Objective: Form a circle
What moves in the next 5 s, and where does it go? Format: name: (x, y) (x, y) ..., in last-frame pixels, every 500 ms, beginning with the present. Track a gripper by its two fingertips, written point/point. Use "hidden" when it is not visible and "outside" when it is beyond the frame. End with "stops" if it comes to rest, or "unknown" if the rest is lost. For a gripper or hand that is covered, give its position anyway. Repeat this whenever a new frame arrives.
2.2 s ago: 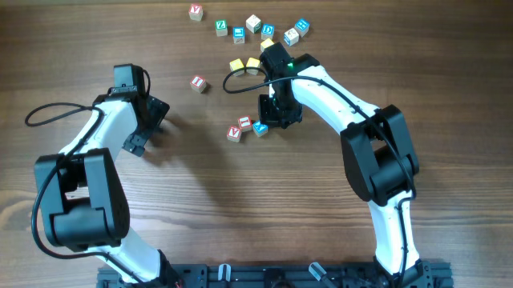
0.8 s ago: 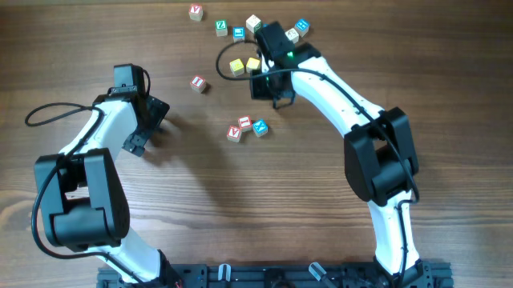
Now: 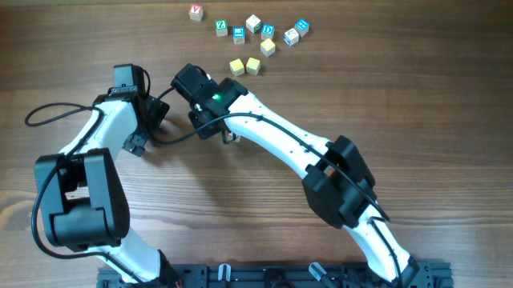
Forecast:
robot's right gripper: (212, 122)/(213, 121) (224, 135)/(224, 134) (223, 134)/(223, 133) (233, 112)/(233, 112) (233, 117)/(233, 117) (236, 119)/(236, 119) (202, 52)/(208, 49) (239, 50)/(263, 42) (245, 59)/(261, 54) (244, 61)/(265, 57) (261, 67)/(281, 64)

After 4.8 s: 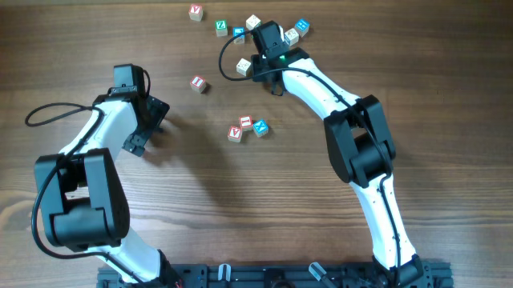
robot's right gripper: (259, 67)/(279, 65) (262, 63)/(281, 60) (260, 62)/(276, 60) (261, 65)/(276, 63) (263, 60)/(273, 59) (288, 45)/(301, 43) (255, 134)/(265, 130) (259, 154)/(267, 148) (254, 150)/(262, 143) (253, 152)/(270, 142) (258, 152)/(267, 147)

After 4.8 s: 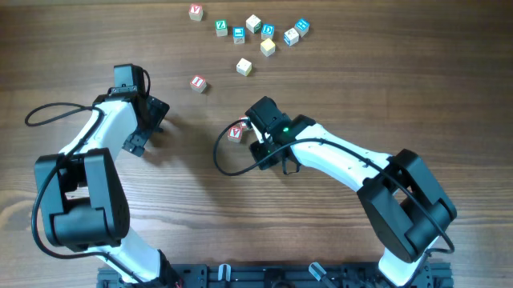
robot's right gripper: (260, 156)/(270, 151) (262, 150)/(272, 145) (261, 149)/(272, 145) (256, 150)/(276, 143) (282, 144)/(283, 144) (278, 145)/(281, 144) (271, 136)/(274, 135) (265, 138)/(268, 137) (256, 144)/(272, 136) (256, 146)/(271, 137) (251, 151)/(262, 143)

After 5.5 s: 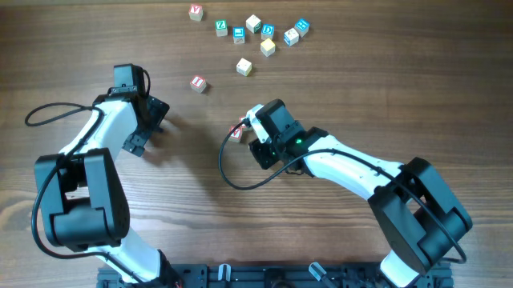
robot's right gripper: (253, 149)/(264, 141) (252, 149)/(265, 138) (279, 109)/(279, 109) (275, 121)/(278, 120) (264, 145)/(264, 145) (261, 149)/(261, 149) (256, 137)/(256, 136) (252, 141)/(252, 141) (253, 143)/(254, 143) (254, 144)/(254, 143) (242, 120)/(242, 120)

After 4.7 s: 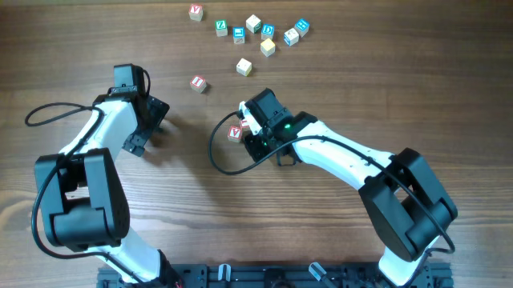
robot's left gripper: (139, 147)/(158, 117) (139, 147)/(158, 117) (139, 147)/(158, 117) (139, 147)/(158, 117) (155, 116)/(155, 116) (216, 111)/(216, 111) (224, 126)/(224, 126) (231, 132)/(231, 132) (201, 131)/(231, 128) (221, 128)/(237, 128) (228, 132)/(244, 133)
robot's right gripper: (253, 143)/(254, 142) (241, 118)/(241, 118) (263, 103)/(263, 103) (337, 81)/(372, 86) (343, 80)/(379, 87) stops

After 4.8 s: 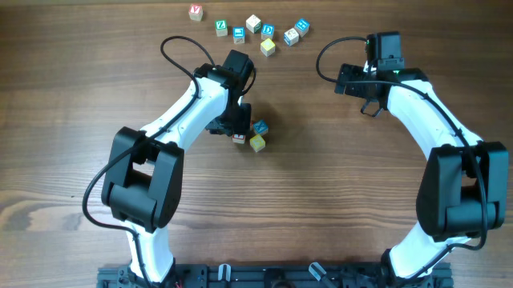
robot's left gripper: (226, 131)/(241, 132) (230, 133)/(245, 134) (233, 135)/(247, 136) (231, 135)/(248, 136) (231, 135)/(248, 136) (232, 135)/(248, 136) (232, 135)/(247, 136) (232, 138)/(246, 140) (232, 140)/(244, 141) (228, 139)/(243, 140) (224, 128)/(241, 129)

